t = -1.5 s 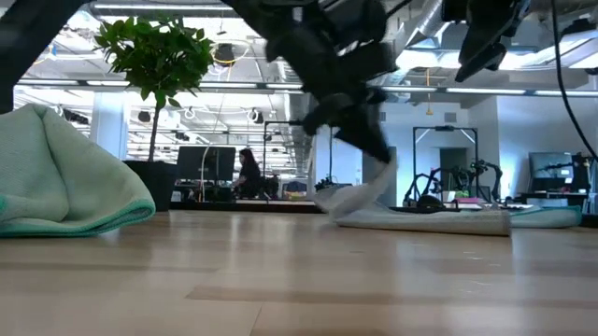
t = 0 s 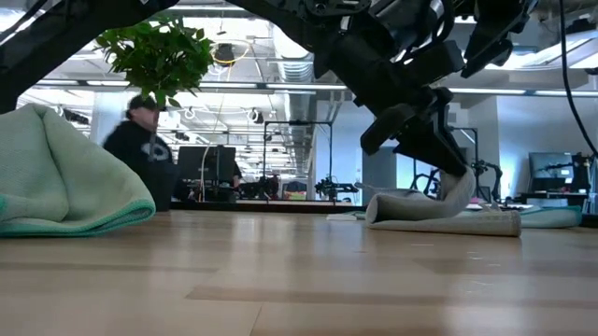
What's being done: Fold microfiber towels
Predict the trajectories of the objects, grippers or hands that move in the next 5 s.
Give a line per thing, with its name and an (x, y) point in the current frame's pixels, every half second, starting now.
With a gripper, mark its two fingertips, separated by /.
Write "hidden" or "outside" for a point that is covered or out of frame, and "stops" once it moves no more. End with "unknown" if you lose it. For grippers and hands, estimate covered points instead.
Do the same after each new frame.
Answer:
robot's left gripper: (469, 166)/(466, 170) (454, 157)/(451, 164) (367, 98)/(365, 97) (312, 43)/(309, 37) (305, 35)/(302, 28) (300, 37)/(298, 31) stops
robot's right gripper: (467, 58)/(464, 76) (470, 60)/(467, 78) (460, 70)/(449, 85) (405, 145)/(401, 152) (390, 187)/(387, 190) (385, 193)/(380, 198) (386, 203)/(379, 205) (410, 193)/(409, 193) (468, 177)/(467, 178) (471, 177)/(465, 180) (491, 169)/(481, 175)

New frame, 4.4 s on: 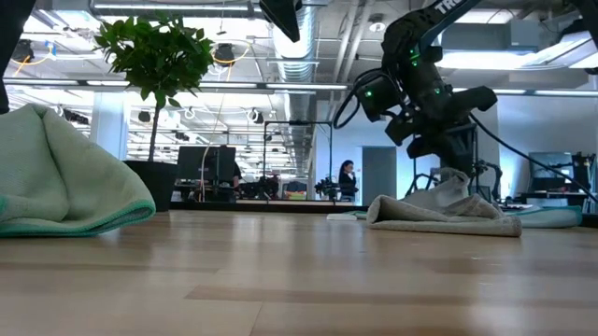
gray microfiber towel: (443, 211) (442, 213) (442, 215) (442, 215) (442, 215) (442, 213) (448, 209) (456, 211) stops
robot's right gripper: (470, 177)/(465, 180) (490, 169)/(480, 175) (411, 182)/(402, 187) (412, 194)/(405, 200) (415, 198)/(408, 204) (443, 190)/(436, 197) (488, 176)/(479, 184) (495, 180)/(485, 187) (491, 167)/(480, 173) (485, 184)/(474, 190) (503, 196)/(492, 200)

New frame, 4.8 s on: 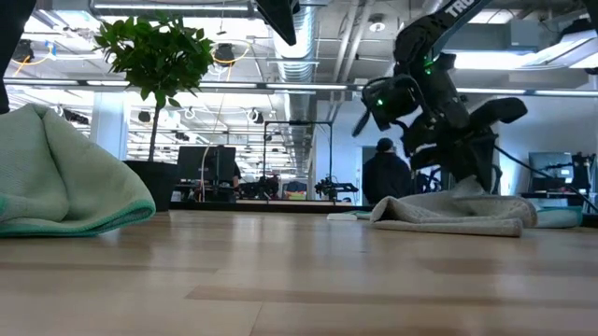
gray microfiber towel: (455, 213) (455, 214) (455, 215) (454, 216) (454, 217) (454, 217) (454, 217) (454, 217) (454, 217) (461, 214) (467, 211)
robot's left gripper: (292, 43)/(290, 37) (292, 43)/(290, 37) (292, 43)/(290, 37) (297, 78)/(295, 73) (266, 69)/(263, 64) (240, 26)/(233, 19) (235, 28)/(228, 20) (235, 28)/(228, 21) (235, 28)/(228, 21) (235, 28)/(228, 21) (232, 24)/(224, 15)
robot's right gripper: (489, 190)/(478, 194) (482, 190)/(471, 192) (481, 161)/(469, 164) (485, 116)/(475, 121) (563, 80)/(540, 88) (586, 144)/(548, 146) (520, 197)/(492, 191) (457, 206)/(457, 201) (453, 221)/(451, 209) (449, 234)/(446, 222) (453, 239)/(452, 237)

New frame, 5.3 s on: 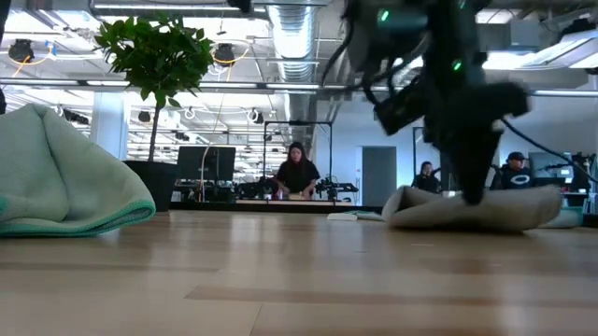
gray microfiber towel: (471, 209) (537, 190) (591, 209) hidden hidden hidden hidden hidden hidden hidden hidden
robot's left gripper: (244, 12)/(236, 0) outside outside outside outside outside outside outside (225, 33)/(230, 23) (273, 55)/(278, 47) (271, 67)/(273, 59)
robot's right gripper: (473, 204)/(473, 204) (586, 119)/(586, 119) outside outside outside outside outside outside outside (507, 53)/(516, 66) (491, 119)/(502, 120)

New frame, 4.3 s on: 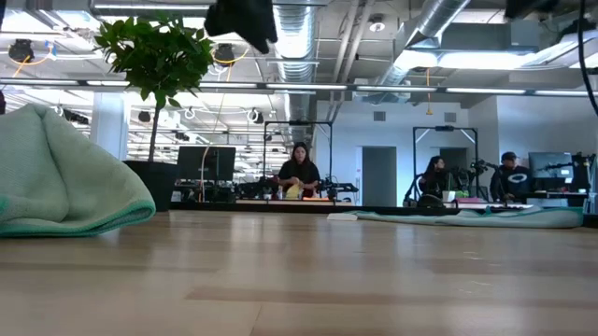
light blue towel with teal trim: (477, 217) (477, 217) (477, 217) (477, 217) (477, 217) (477, 217) (476, 217) (475, 214) (473, 212) (474, 209) (483, 203)
robot's left gripper: (267, 52)/(273, 43) (272, 60)/(275, 51) (261, 79)/(262, 74) (260, 84)/(260, 79) (260, 84)/(260, 79) (260, 84)/(260, 79) (261, 84)/(260, 79) (261, 84)/(260, 79) (263, 89)/(262, 85) (312, 148)/(308, 148) (353, 145)/(350, 145)
robot's right gripper: outside/(507, 19) (491, 99)/(502, 102) (500, 147)/(511, 147) (533, 184)/(546, 182) (543, 205)/(555, 204) (529, 213)/(542, 212) (541, 229)/(554, 226) (514, 218)/(517, 218) (482, 198)/(482, 198) (509, 193)/(509, 193) (528, 158)/(528, 158)

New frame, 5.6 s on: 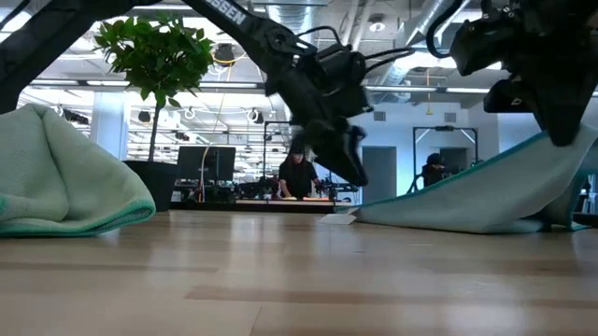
light blue towel with teal trim: (493, 196) (493, 196) (493, 196) (491, 196) (489, 196) (478, 194) (458, 216) stops
robot's left gripper: (368, 183)/(363, 185) (381, 194)/(377, 197) (377, 215)/(373, 221) (347, 214)/(342, 218) (332, 215)/(331, 216) (312, 214)/(312, 214) (280, 194)/(280, 194) (279, 184)/(279, 184) stops
robot's right gripper: (564, 143)/(562, 144) (565, 143)/(563, 144) (561, 143)/(559, 144) (562, 143)/(560, 144) (559, 144)/(557, 145) (561, 143)/(556, 146) (539, 146)/(524, 154) (576, 159)/(552, 174) outside outside outside

